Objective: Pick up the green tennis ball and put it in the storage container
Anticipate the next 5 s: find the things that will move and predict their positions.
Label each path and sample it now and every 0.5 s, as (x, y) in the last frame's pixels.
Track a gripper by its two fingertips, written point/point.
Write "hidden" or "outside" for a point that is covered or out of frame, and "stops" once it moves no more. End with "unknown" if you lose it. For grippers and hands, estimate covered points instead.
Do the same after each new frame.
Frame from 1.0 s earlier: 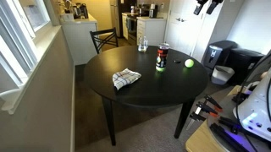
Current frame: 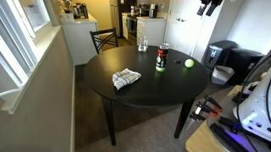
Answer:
gripper: (208, 16)/(199, 15) (215, 19)/(207, 19) (213, 28)/(203, 30) (206, 30)/(196, 33) (204, 35)/(195, 39) (204, 35)/(195, 39) (201, 42)/(193, 46) (199, 52)/(191, 55) (195, 57)/(187, 60) (194, 59)/(186, 62) (194, 61)/(186, 64)

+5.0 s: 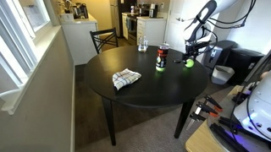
green tennis ball: (189, 63) (189, 63) (189, 62) (188, 56) (184, 46) (176, 40) (169, 37) (167, 39) (167, 42) (166, 44) (163, 50)
gripper: (194, 61)/(186, 64) (194, 62)/(187, 65) (193, 63)/(188, 65) (192, 56)/(187, 58) (188, 46)/(182, 48) (179, 40)/(174, 42) (172, 37)/(166, 38) (171, 39)/(166, 41) (170, 42)/(166, 43) stops

